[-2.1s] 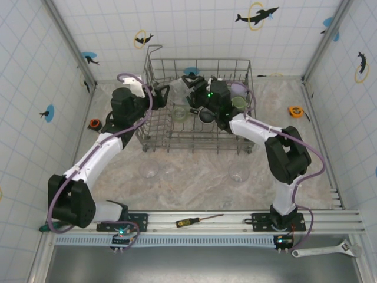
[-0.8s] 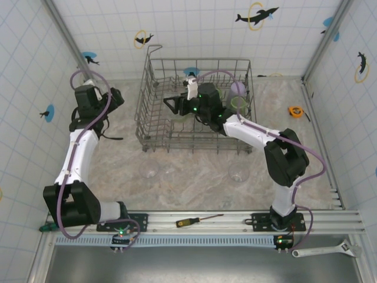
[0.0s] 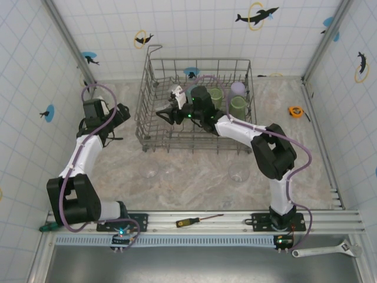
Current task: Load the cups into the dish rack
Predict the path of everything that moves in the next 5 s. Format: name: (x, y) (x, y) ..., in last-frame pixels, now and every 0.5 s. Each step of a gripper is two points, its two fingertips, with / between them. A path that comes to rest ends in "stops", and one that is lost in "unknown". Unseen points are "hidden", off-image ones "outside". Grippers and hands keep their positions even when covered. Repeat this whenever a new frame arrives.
clear plastic cup: (166, 110) (160, 112) (156, 116) (152, 123) (150, 125) (149, 126) (149, 126) stops
robot's right gripper: (157, 113)/(165, 103) (151, 117)/(156, 104) (149, 122)/(154, 110) (147, 128)/(151, 116) (144, 126)/(148, 115) (142, 124)/(147, 112) (142, 126)/(148, 112) (148, 133)/(155, 118) (140, 127)/(148, 108) (141, 128)/(148, 110) (147, 128)/(155, 109)

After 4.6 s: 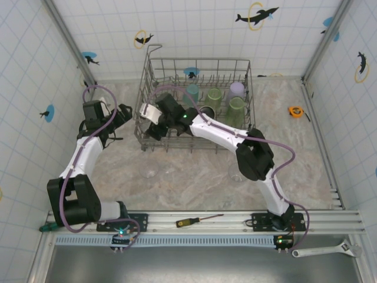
clear plastic cup: (151, 129) (150, 129) (150, 129) (149, 129) (149, 129) (149, 129) (150, 129) (152, 128) (152, 124) (150, 119) (151, 121)
robot's right gripper: (146, 133)/(153, 115) (145, 125)/(153, 106) (147, 127)/(154, 109) (146, 129)/(152, 112) (145, 132)/(150, 115) (144, 130)/(148, 117) (144, 130)/(148, 117) (152, 129)/(157, 117) (146, 123)/(152, 112) stops

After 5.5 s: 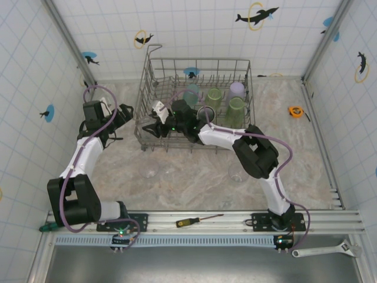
clear plastic cup: (147, 127) (147, 130) (148, 133) (150, 139) stops
robot's left gripper: (118, 119)/(132, 109) (118, 119)/(132, 108) (118, 119)/(132, 108) (118, 119)/(132, 108) (112, 118)/(127, 107) (104, 128)/(121, 115) (109, 150)/(126, 137) (120, 165)/(138, 153) (125, 170)/(143, 161) (134, 173)/(143, 169) (141, 169)/(142, 169)
robot's right gripper: (143, 128)/(149, 117) (143, 130)/(150, 117) (144, 129)/(153, 114) (151, 128)/(162, 111) (159, 116)/(174, 100) (187, 119)/(207, 109) (211, 124)/(232, 118) (214, 130)/(235, 126) stops

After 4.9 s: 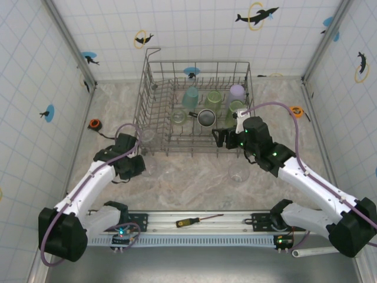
clear plastic cup: (148, 166) (159, 146) (170, 125) (184, 95) (188, 80) (188, 78) (188, 78) (187, 78) (186, 78) (186, 78) (178, 80)
robot's left gripper: (140, 171)/(140, 170) (151, 155)/(152, 155) (159, 128)/(159, 128) (173, 98)/(174, 97) (178, 82)/(179, 82) (180, 83)/(180, 82) (181, 84)/(181, 84) (181, 84)/(181, 83) (179, 83)/(180, 80) (176, 82)/(178, 77) (160, 78)/(162, 70)
robot's right gripper: (213, 131)/(233, 127) (214, 128)/(234, 124) (210, 111)/(229, 107) (209, 94)/(219, 94) (204, 86)/(208, 89) (198, 78)/(199, 81) (196, 75)/(195, 79) (195, 75)/(194, 79) (194, 77)/(194, 80) (194, 76)/(195, 80) (192, 73)/(195, 76)

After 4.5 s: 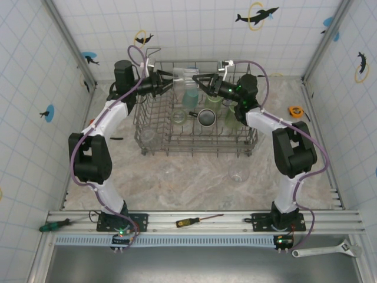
clear plastic cup: (186, 78) (178, 80) (170, 82) (165, 87) (162, 97) (158, 109) (156, 115) (154, 119) (152, 121) stops
robot's left gripper: (176, 82)/(178, 77) (159, 78)/(161, 69) (137, 74)/(143, 63) (111, 91)/(125, 79) (110, 107)/(125, 96) (111, 111)/(126, 101) (111, 111)/(126, 100) (111, 111)/(127, 100) (112, 111)/(127, 100) (112, 111)/(128, 101) (102, 106)/(119, 95)
robot's right gripper: (194, 76)/(195, 80) (192, 73)/(195, 76) (173, 72)/(182, 69) (167, 87)/(178, 82) (158, 100)/(170, 92) (153, 116)/(163, 106) (153, 121)/(162, 111) (151, 124)/(159, 113) (151, 127)/(161, 115) (147, 119)/(162, 106) (164, 88)/(183, 77)

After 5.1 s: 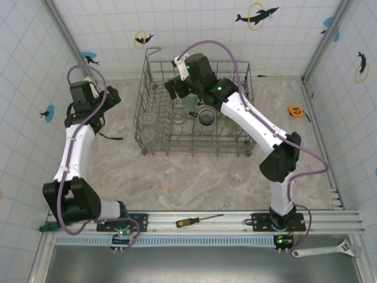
clear plastic cup: (239, 172) (239, 172) (239, 172) (239, 172) (239, 172) (239, 172) (240, 172) (251, 161) (246, 134) (225, 110) (200, 93)
robot's left gripper: (99, 102)/(117, 91) (127, 99)/(148, 92) (171, 119)/(193, 117) (193, 138)/(216, 139) (213, 157)/(235, 162) (222, 165)/(238, 169) (232, 169)/(232, 170) (236, 164)/(237, 165) (241, 133)/(242, 133) (210, 98)/(211, 98) (185, 76)/(185, 75)
robot's right gripper: (167, 85)/(187, 74) (199, 95)/(219, 87) (216, 94)/(237, 89) (225, 99)/(246, 95) (235, 100)/(256, 98) (237, 103)/(258, 102) (237, 103)/(258, 102) (237, 103)/(257, 102) (238, 98)/(259, 98) (235, 91)/(255, 92) (225, 84)/(242, 84)

